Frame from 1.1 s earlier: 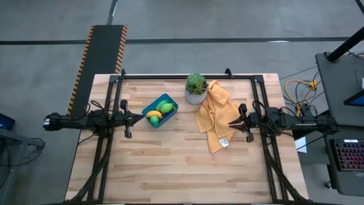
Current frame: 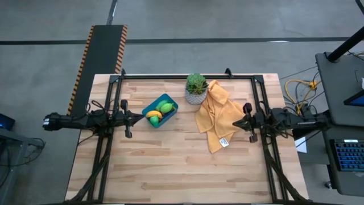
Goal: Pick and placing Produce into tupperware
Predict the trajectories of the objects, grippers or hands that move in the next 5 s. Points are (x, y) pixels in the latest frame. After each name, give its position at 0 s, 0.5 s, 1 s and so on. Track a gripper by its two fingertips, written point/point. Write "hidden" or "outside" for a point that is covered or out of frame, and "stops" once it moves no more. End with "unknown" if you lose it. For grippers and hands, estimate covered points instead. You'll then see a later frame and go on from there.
robot's left gripper: (145, 117)/(145, 117) (145, 118)/(145, 118) (145, 124)/(145, 124) stops

